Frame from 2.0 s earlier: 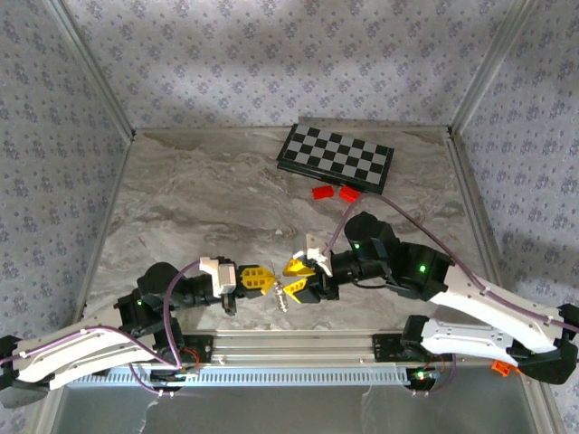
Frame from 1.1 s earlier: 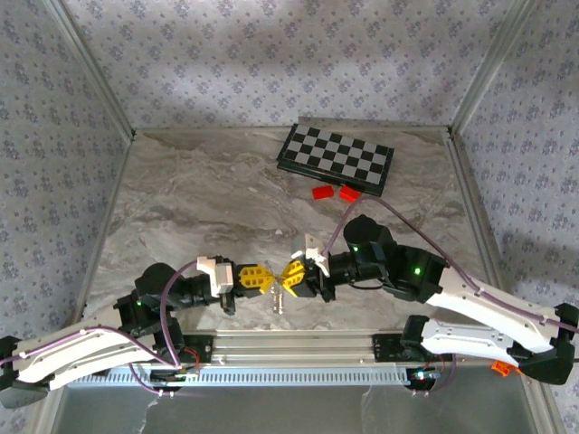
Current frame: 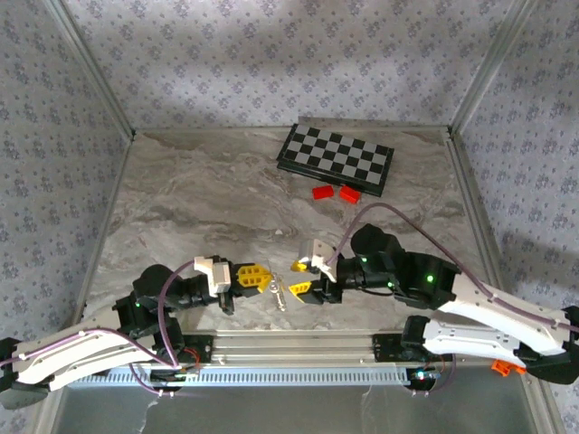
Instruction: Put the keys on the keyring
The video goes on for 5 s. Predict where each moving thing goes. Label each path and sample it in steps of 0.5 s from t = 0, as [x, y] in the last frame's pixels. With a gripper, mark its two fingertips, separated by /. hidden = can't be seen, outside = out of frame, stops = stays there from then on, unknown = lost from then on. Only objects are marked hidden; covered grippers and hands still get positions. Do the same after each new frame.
robot's left gripper: [273, 273]/[273, 273] [277, 277]/[277, 277] [277, 279]/[277, 279] [277, 279]/[277, 279] [275, 266]/[278, 278] [276, 268]/[279, 283] [280, 273]/[282, 281] [283, 278]/[283, 278] [275, 276]/[275, 276] stops
robot's right gripper: [290, 288]/[292, 270] [286, 285]/[288, 266] [280, 283]/[281, 271] [280, 280]/[280, 279] [284, 277]/[284, 277] [289, 280]/[289, 280] [289, 282]/[289, 282] [289, 282]/[289, 282] [284, 284]/[285, 272] [278, 282]/[280, 268] [279, 277]/[279, 276]

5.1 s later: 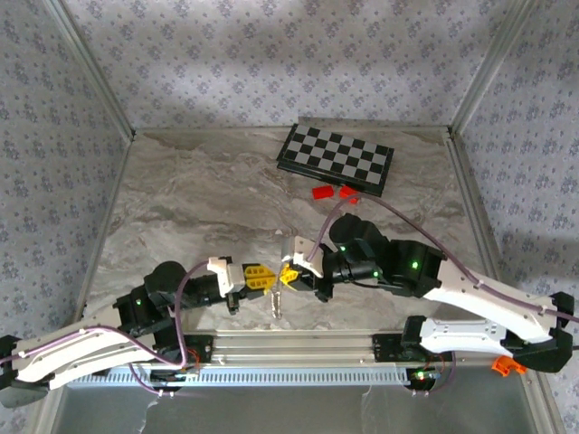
robot's right gripper: [282, 277]/[282, 277] [287, 278]/[287, 278] [286, 279]/[286, 279] [282, 284]/[283, 272] [280, 289]/[282, 274] [276, 282]/[278, 271] [277, 278]/[277, 278] [277, 280]/[277, 280] [277, 286]/[277, 285] [286, 288]/[290, 267] [284, 290]/[285, 274]

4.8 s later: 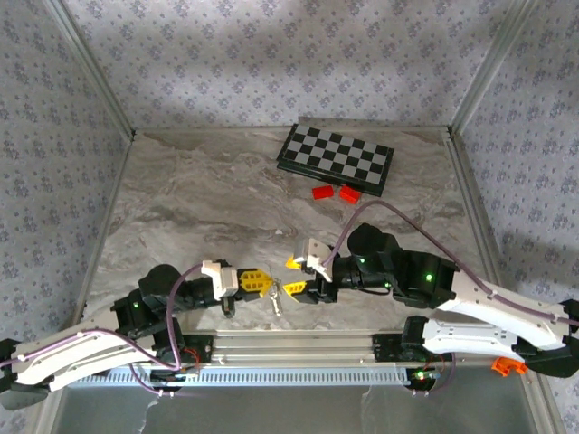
small silver key: [277, 284] [279, 287] [279, 284] [280, 281] [285, 278] [286, 277] [286, 278] [284, 278] [280, 278] [276, 279] [275, 284]
robot's left gripper: [273, 279]/[273, 279] [278, 282]/[278, 282] [278, 281]/[278, 281] [278, 280]/[278, 282] [263, 260]/[268, 275] [275, 264]/[279, 277] [281, 268]/[283, 276] [284, 275]/[284, 275] [277, 272]/[277, 272] [270, 276]/[270, 276] [271, 280]/[271, 280]
robot's right gripper: [285, 287]/[287, 267] [283, 290]/[284, 278] [281, 284]/[281, 282] [280, 283]/[280, 283] [291, 279]/[291, 279] [289, 277]/[289, 276] [290, 279]/[290, 278] [290, 278]/[290, 278] [288, 285]/[291, 271] [286, 288]/[288, 268] [282, 288]/[283, 276]

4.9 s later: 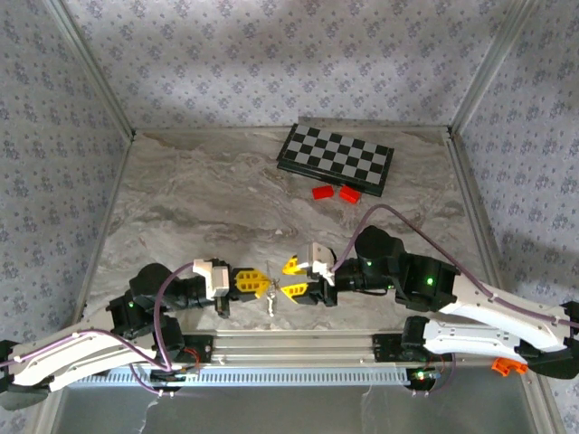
metal keyring holder with rings: [271, 293] [275, 293] [272, 297] [276, 298] [280, 300] [270, 297] [267, 296] [276, 300] [283, 296] stops
robot's left gripper: [271, 279]/[271, 279] [271, 281]/[271, 281] [272, 282]/[272, 283] [272, 285]/[272, 285] [274, 286]/[274, 286] [272, 284]/[272, 284] [274, 284]/[274, 284] [275, 284]/[275, 284] [269, 260]/[273, 274] [277, 266]/[280, 278] [280, 270]/[282, 276]
robot's right gripper: [282, 289]/[283, 273] [280, 286]/[280, 281] [279, 284]/[279, 284] [277, 288]/[277, 287] [279, 292]/[279, 287] [283, 294]/[283, 281] [278, 293]/[277, 278] [276, 286]/[276, 286] [283, 279]/[283, 279] stops

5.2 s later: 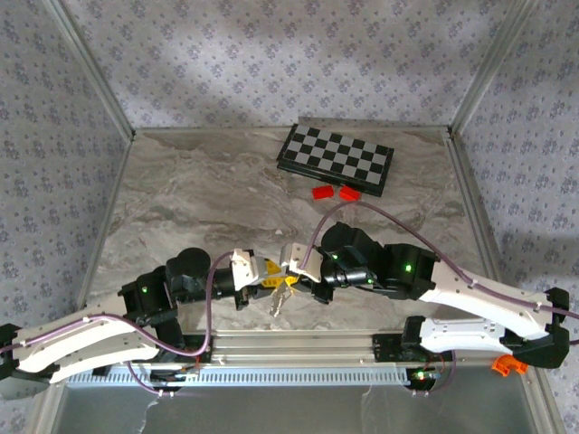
robot's left gripper: [280, 269]/[282, 277] [280, 269]/[282, 277] [282, 272]/[283, 278] [283, 275]/[283, 276] [282, 278]/[282, 278] [280, 280]/[280, 280] [279, 282]/[279, 282] stops

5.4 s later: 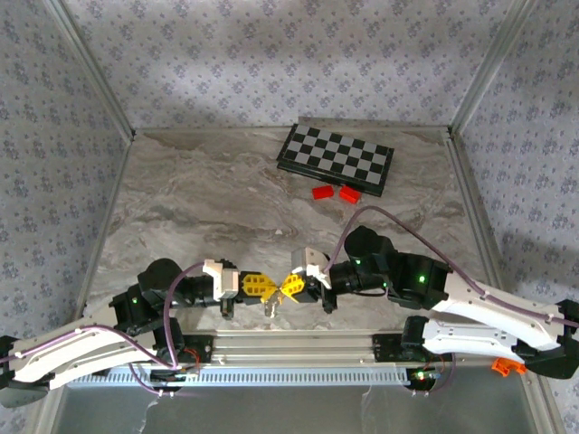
robot's right gripper: [283, 290]/[283, 289] [283, 291]/[283, 291] [283, 293]/[283, 290] [289, 301]/[289, 282] [289, 303]/[289, 285] [287, 302]/[286, 284] [283, 305]/[282, 288] [279, 302]/[279, 287] [278, 298]/[278, 284] [276, 294]/[277, 282] [278, 286]/[278, 285]

